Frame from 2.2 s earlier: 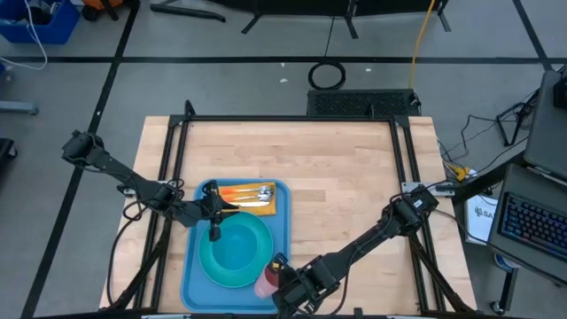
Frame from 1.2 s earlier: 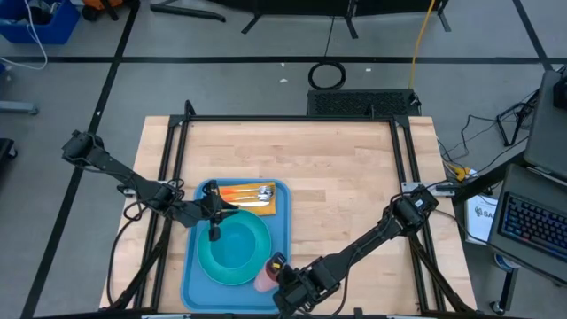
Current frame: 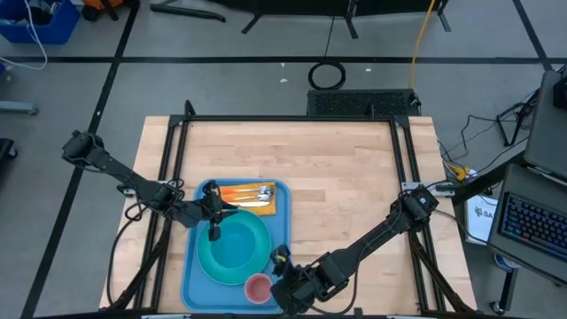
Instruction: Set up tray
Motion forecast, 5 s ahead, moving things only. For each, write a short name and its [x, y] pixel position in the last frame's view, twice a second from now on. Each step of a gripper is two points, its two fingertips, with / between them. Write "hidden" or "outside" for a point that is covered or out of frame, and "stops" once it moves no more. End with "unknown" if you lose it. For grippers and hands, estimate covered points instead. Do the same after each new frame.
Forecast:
robot's right gripper: [277, 282]/[273, 274] [293, 253]/[295, 244] [293, 264]/[297, 257] [298, 268]/[301, 264] [295, 273]/[298, 270] [291, 273]/[294, 270] [288, 272]/[292, 269] [286, 268]/[289, 265] [284, 267]/[288, 264] [282, 262]/[285, 259] [281, 271]/[283, 266]

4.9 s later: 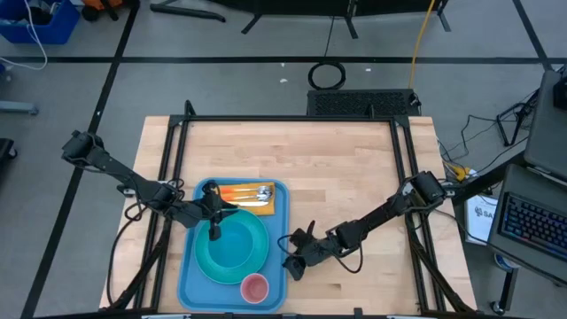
blue tray: [233, 245] [233, 245] [233, 245] [233, 245] [234, 245] [237, 245] [245, 246] [250, 245] [253, 243] [254, 242] [257, 240]
green plate: [231, 247] [231, 247] [231, 247] [232, 247] [232, 247] [236, 247] [245, 247] [250, 246] [252, 244] stops
teal bowl: [230, 245] [230, 245] [230, 245] [231, 245] [231, 245] [235, 245] [244, 245] [249, 244] [253, 242] stops
pink cup: [254, 288] [254, 288] [254, 288] [255, 288] [256, 288] [261, 287] [276, 283] [283, 281] [286, 279] [288, 279] [290, 276]
robot's right gripper: [282, 264]/[285, 260] [281, 283]/[281, 281] [271, 295]/[271, 295] [279, 293]/[279, 293] [284, 290]/[284, 290] [291, 286]/[291, 286] [300, 280]/[300, 280] [305, 272]/[305, 272] [307, 271]/[307, 271] [309, 269]/[309, 269] [308, 262]/[308, 262]

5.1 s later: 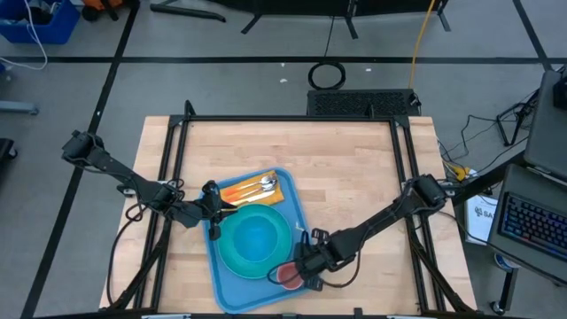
blue tray: [258, 240] [258, 240] [258, 240] [258, 240] [258, 240] [259, 240] [263, 237] [266, 236] [268, 235] [272, 233] [275, 230]
green plate: [254, 241] [254, 241] [254, 241] [254, 241] [254, 241] [255, 241] [260, 239] [263, 237] [266, 236] [269, 234] [272, 231]
teal bowl: [255, 239] [255, 239] [255, 239] [255, 239] [255, 239] [256, 239] [262, 235] [265, 234] [267, 233] [271, 230] [275, 226]
pink cup: [291, 275] [291, 275] [291, 275] [291, 275] [291, 275] [292, 274] [299, 270] [302, 266] [304, 263] [308, 259] [314, 252]
robot's left gripper: [238, 208]/[238, 211] [233, 213]/[233, 217] [226, 236]/[226, 236] [201, 268]/[200, 269] [197, 286]/[197, 286] [204, 291]/[204, 291] [209, 289]/[209, 289] [219, 283]/[219, 283] [226, 278]/[226, 278] [232, 277]/[232, 277] [237, 281]/[237, 281]
robot's right gripper: [307, 262]/[307, 262] [307, 255]/[307, 254] [308, 245]/[308, 245] [316, 236]/[316, 236] [315, 233]/[315, 233] [314, 233]/[314, 233] [313, 232]/[313, 232] [314, 228]/[314, 228] [316, 221]/[316, 221] [320, 212]/[320, 212] [319, 213]/[319, 213]

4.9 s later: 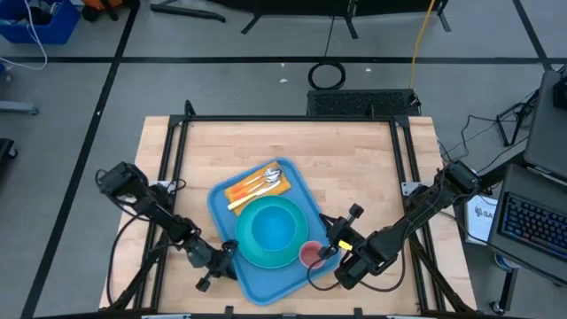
blue tray: [274, 231] [278, 225] [282, 219] [286, 211] [288, 206] stops
green plate: [271, 232] [276, 226] [282, 219] [286, 211] [288, 206] stops
teal bowl: [274, 228] [279, 221] [284, 214] [289, 206] [291, 200] stops
pink cup: [313, 254] [319, 244] [326, 233] [332, 220] [335, 212] stops
orange napkin: [258, 188] [259, 184] [260, 180] [261, 175] [261, 172] stops
orange-handled fork: [255, 180] [256, 176] [256, 173] [257, 168] stops
orange-handled spoon: [258, 186] [259, 182] [260, 177] [262, 173] stops
cream-handled knife: [254, 195] [256, 191] [258, 187] [259, 182] [260, 179] stops
robot's left gripper: [236, 281]/[236, 281] [242, 277]/[242, 277] [251, 263]/[251, 264] [260, 248]/[260, 248] [265, 240]/[265, 240] [255, 247]/[255, 247] [234, 226]/[234, 226] [229, 211]/[229, 217] [229, 206]/[228, 215] [230, 200]/[229, 208] [231, 202]/[230, 207]

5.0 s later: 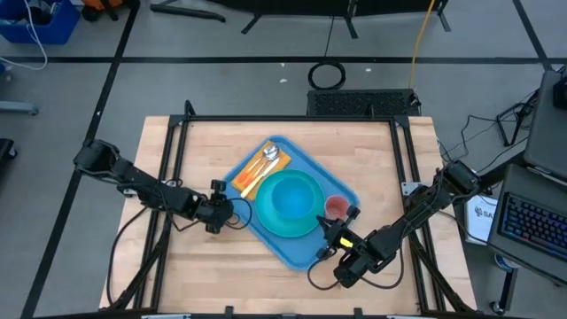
blue tray: [289, 202] [284, 190] [279, 181] [278, 184] [279, 186] [278, 191] [276, 204] [275, 212] stops
green plate: [290, 203] [288, 191] [286, 181] [285, 184] [286, 186] [286, 191] [284, 205] [283, 213] stops
teal bowl: [292, 198] [290, 184] [288, 173] [286, 175] [288, 177] [288, 183] [286, 197] [285, 205] stops
pink cup: [337, 208] [333, 184] [329, 165] [327, 164] [326, 162] [326, 167] [326, 181] [327, 190] stops
orange napkin: [261, 170] [252, 169] [243, 169] [240, 174] [240, 180] [239, 186] [237, 198] [236, 204] stops
orange-handled fork: [256, 164] [244, 163] [234, 164] [231, 170] [231, 176] [230, 183] [228, 193] [228, 199] stops
orange-handled spoon: [261, 168] [251, 167] [241, 167] [238, 171] [238, 178] [237, 184] [236, 195] [235, 201] stops
cream-handled knife: [260, 177] [252, 175] [245, 175] [244, 179] [244, 185] [243, 191] [241, 203] [240, 210] stops
robot's left gripper: [231, 202]/[230, 207] [231, 205]/[230, 209] [233, 212]/[233, 216] [233, 219]/[233, 222] [236, 227]/[237, 230] [236, 234]/[236, 237] [233, 247]/[233, 251] [233, 255]/[233, 258] [235, 256]/[234, 261] [235, 256]/[234, 263] [238, 259]/[236, 266]

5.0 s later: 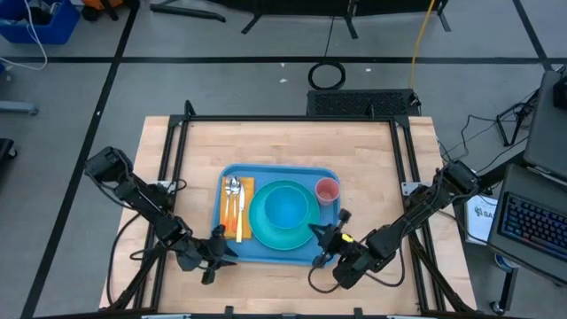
robot's left gripper: [238, 259]/[236, 266] [235, 248]/[234, 256] [231, 240]/[230, 247] [238, 238]/[239, 244] [240, 241]/[243, 245] [238, 234]/[243, 238] [232, 232]/[241, 237] [233, 234]/[242, 239] [233, 235]/[241, 240] [235, 237]/[238, 238] [235, 239]/[237, 241]
robot's right gripper: [310, 221]/[310, 221] [277, 233]/[277, 233] [273, 235]/[273, 234] [273, 223]/[273, 223] [282, 190]/[283, 189] [285, 173]/[286, 171] stops

